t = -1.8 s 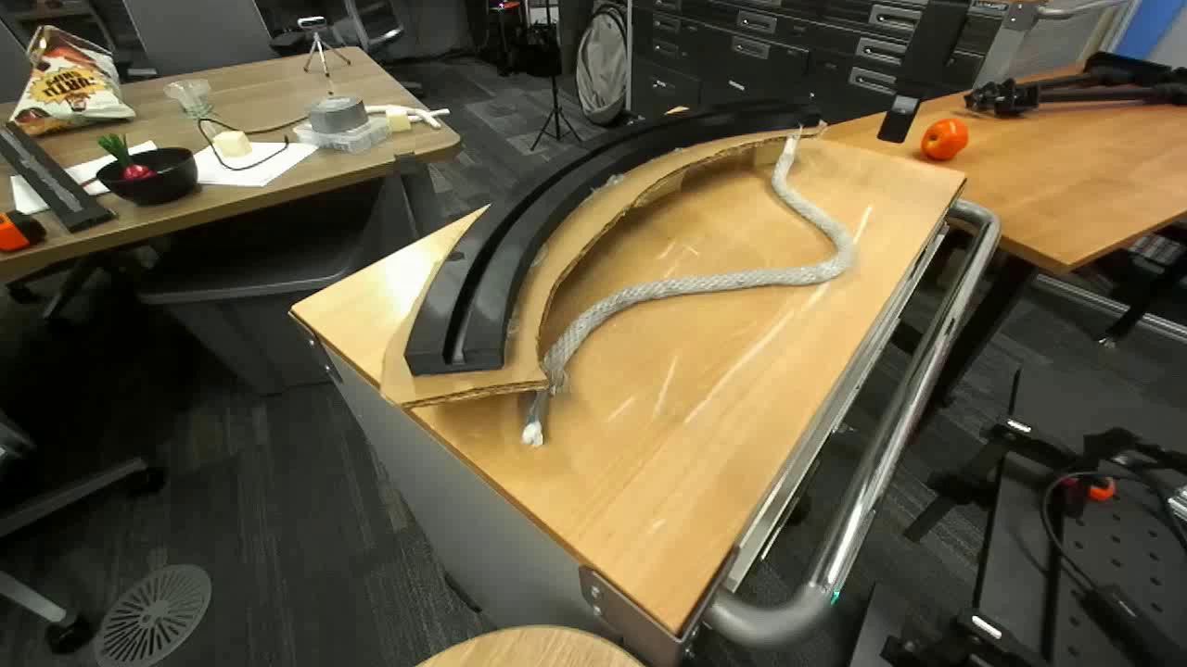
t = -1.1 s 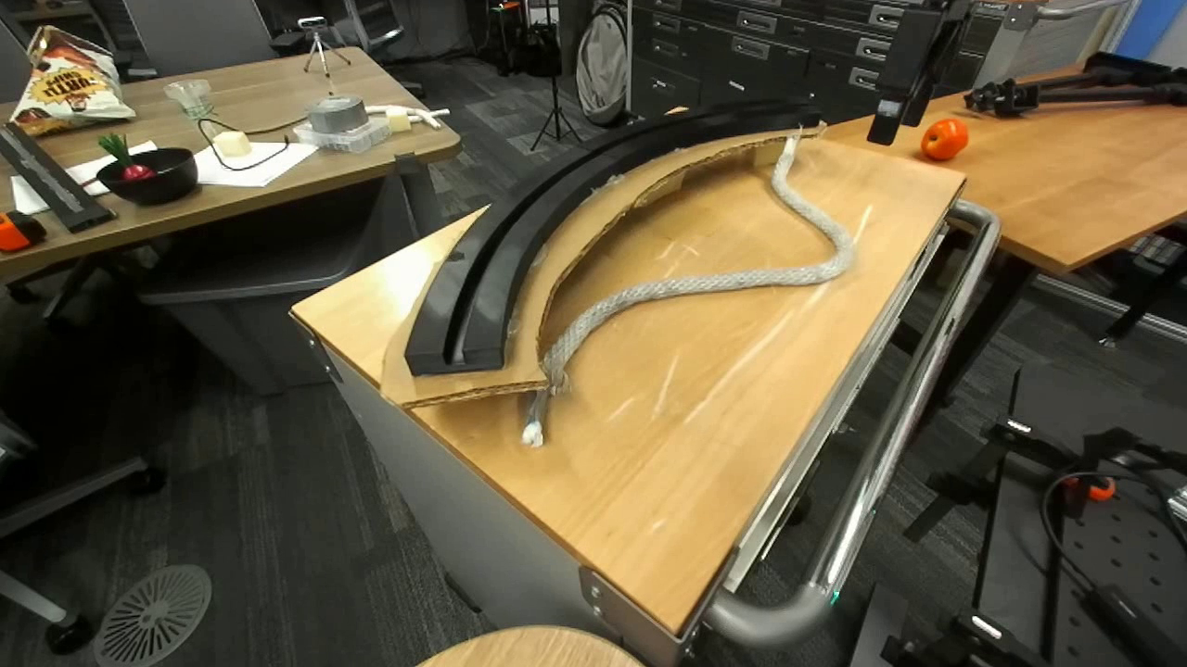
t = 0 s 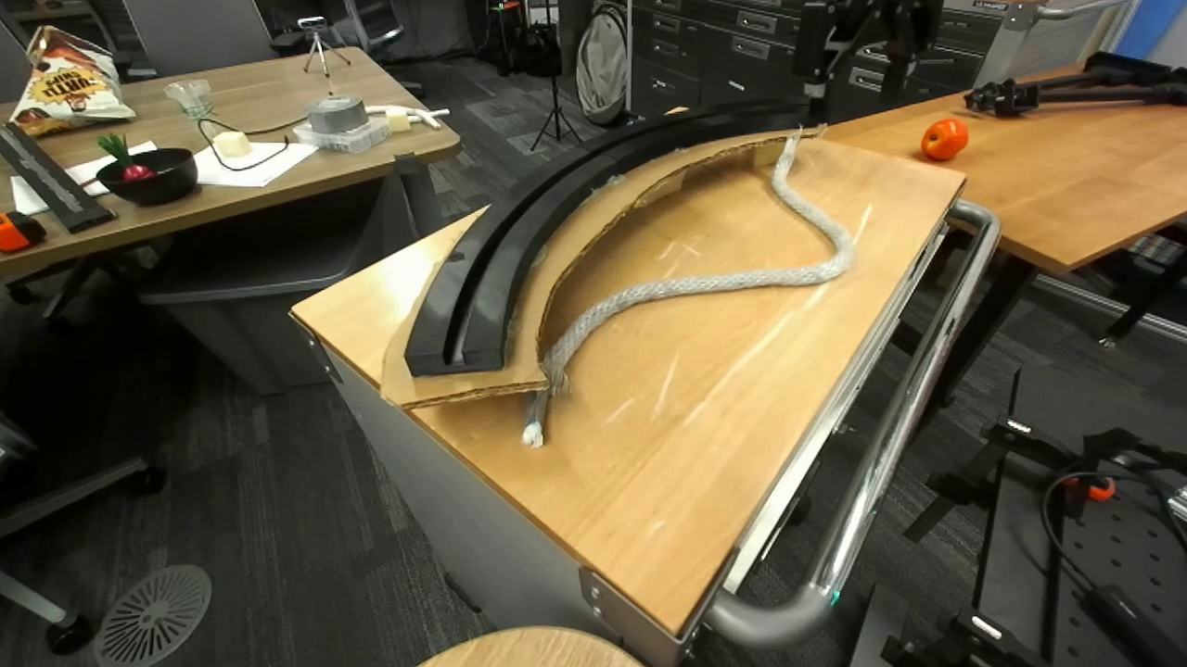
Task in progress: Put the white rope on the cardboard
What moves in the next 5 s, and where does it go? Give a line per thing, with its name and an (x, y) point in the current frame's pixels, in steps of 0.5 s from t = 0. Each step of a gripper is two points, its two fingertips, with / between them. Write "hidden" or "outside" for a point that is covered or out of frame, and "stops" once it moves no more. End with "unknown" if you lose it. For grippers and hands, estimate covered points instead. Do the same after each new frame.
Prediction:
white rope: (723, 282) (723, 282) (723, 282) (723, 282) (723, 279) (722, 275) (716, 258) stops
gripper: (884, 106)/(819, 123) (875, 114)/(807, 131) (847, 151)/(772, 161) (803, 202)/(746, 208) (794, 206)/(776, 207) (807, 181)/(799, 181) (823, 58)/(814, 55) (732, 55)/(724, 50) (702, 55)/(694, 50) (736, 101)/(729, 100) (767, 109)/(745, 109)

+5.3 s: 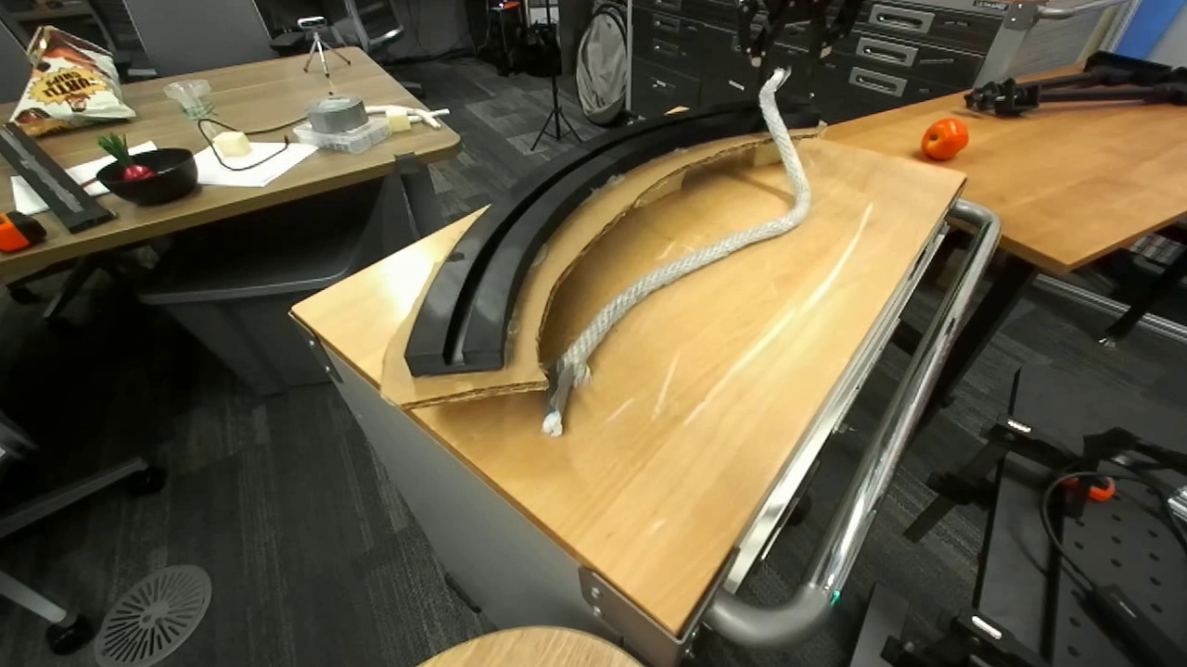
gripper: (806, 76)/(761, 83) (900, 25)/(828, 57) (894, 135)/(831, 145) (896, 152)/(834, 161) (846, 200)/(772, 179) (823, 208)/(746, 175) (844, 213)/(760, 197) (849, 214)/(763, 201) (867, 195)/(783, 185) (863, 200)/(781, 189) (828, 214)/(753, 198)

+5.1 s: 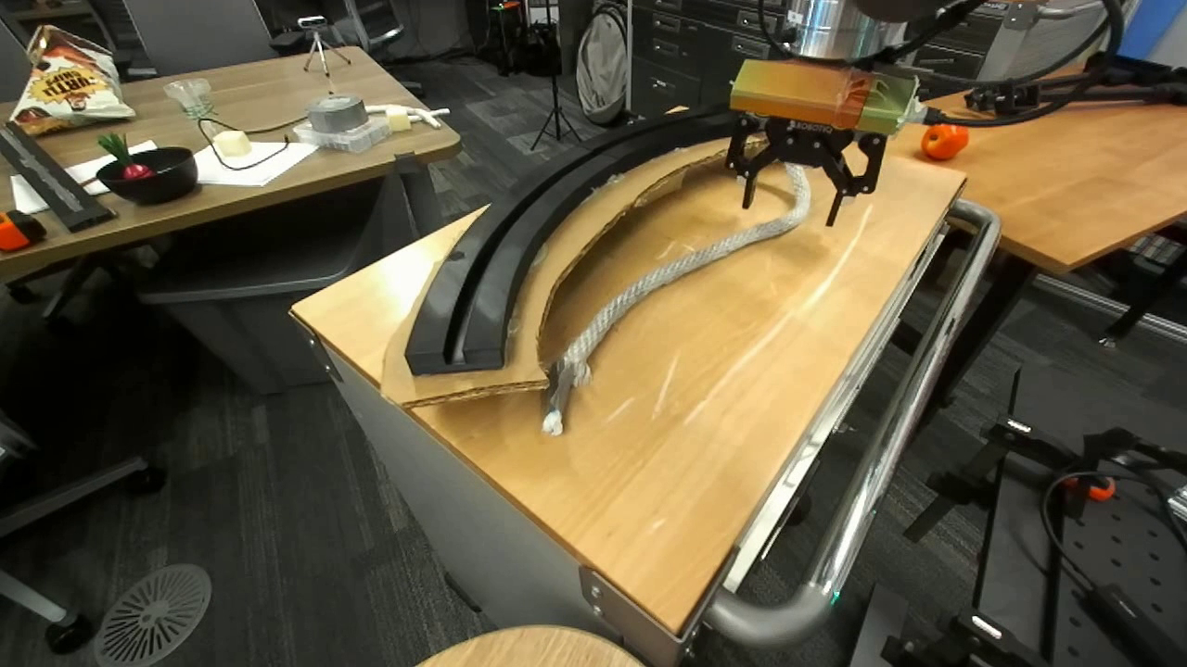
white rope: (714, 250) (714, 250) (710, 243) (703, 227) (693, 175) (706, 122) (721, 102) (735, 108) (749, 113) (730, 145) (717, 175)
gripper: (825, 223)/(749, 208) (797, 236)/(753, 228) (774, 233)/(764, 230) (754, 192)/(745, 189) (739, 108)/(729, 104) (731, 21)/(721, 19) outside outside outside (719, 34)/(709, 40) (702, 84)/(692, 88)

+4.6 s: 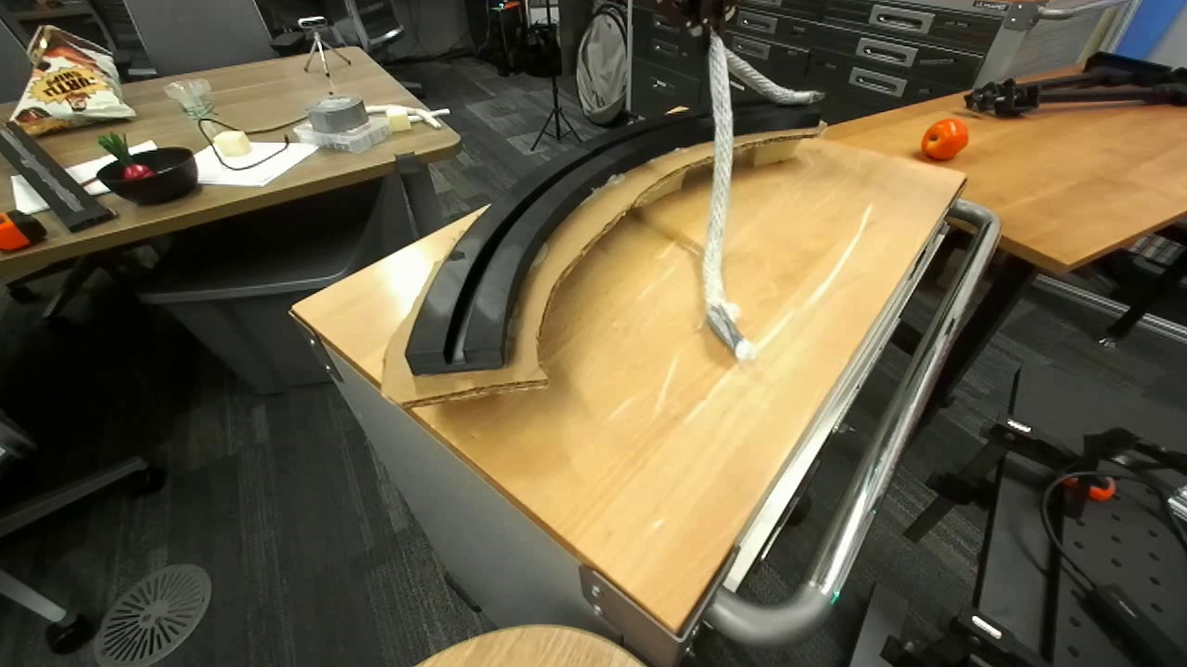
white rope: (723, 154) (716, 180) (710, 198) (690, 210) (669, 214) (657, 209) (653, 211) stops
gripper: (712, 43)/(702, 49) (702, 88)/(693, 92) (706, 85)/(696, 90) (682, 111)/(672, 115) (656, 114)/(645, 116) (656, 118)/(646, 120) (651, 138)/(641, 138) (642, 138)/(633, 139) (626, 135)/(617, 135) (636, 141)/(614, 137) (674, 124)/(615, 108)

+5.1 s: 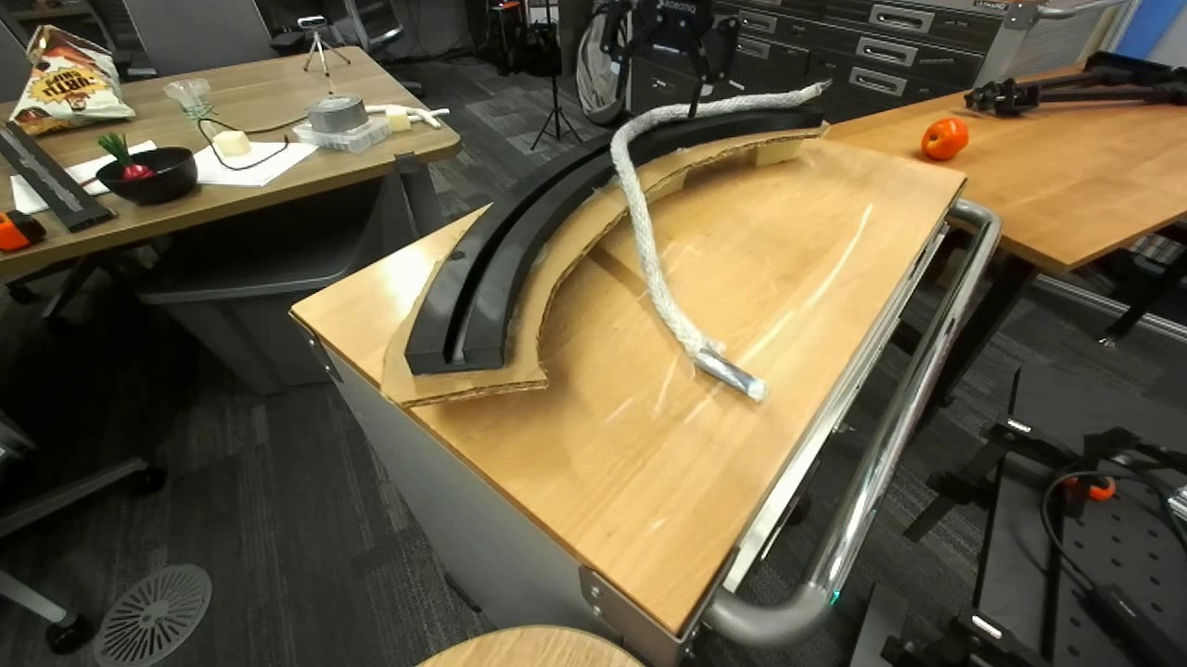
gripper: (688, 118)/(622, 102) (706, 114)/(635, 98) (739, 114)/(669, 102) (818, 44)/(751, 21) (824, 57)/(757, 35) (829, 38)/(759, 59) (756, 78)/(689, 109) (752, 131)/(683, 161) (758, 225)/(688, 258) (760, 232)/(691, 266) (757, 282)/(692, 323)

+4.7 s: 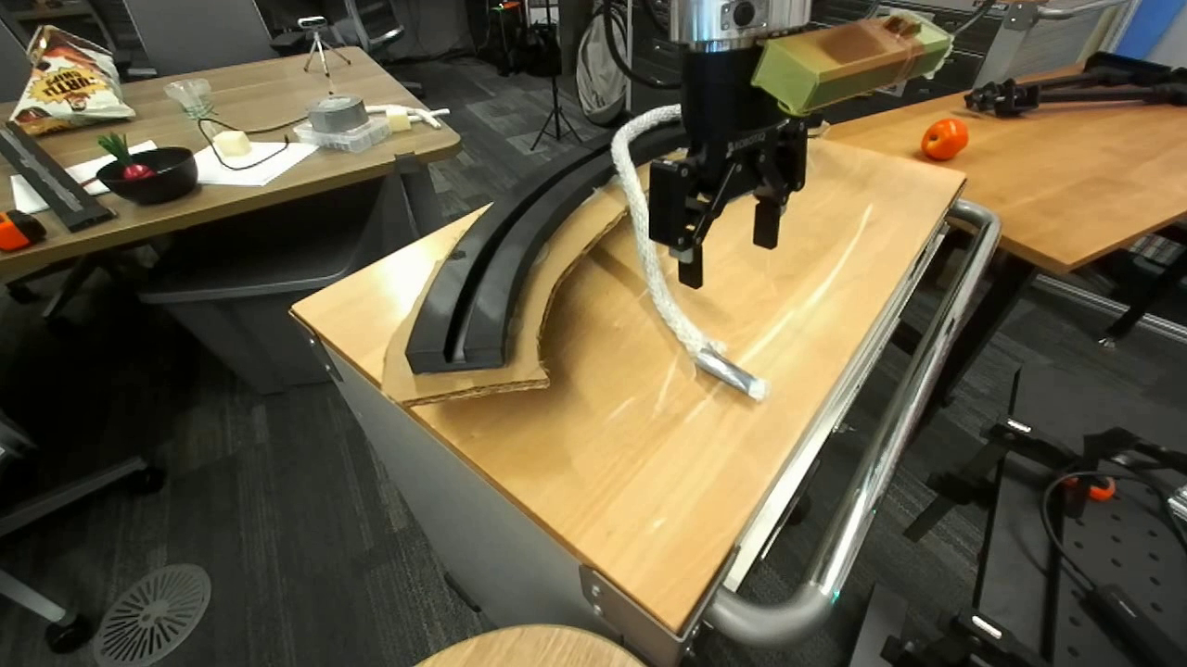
white rope: (647, 209) (647, 209) (647, 209) (649, 208) (651, 208) (639, 196) (649, 163) (657, 146) (654, 135) (649, 124) (644, 114)
gripper: (761, 248)/(693, 285) (755, 302)/(692, 347) (752, 315)/(691, 359) (731, 336)/(704, 355) (710, 352)/(704, 356) (662, 322)/(654, 324) (624, 255)/(616, 254) (593, 219)/(585, 217) (570, 120)/(561, 118) (580, 12)/(572, 13) (557, 26)/(551, 28)

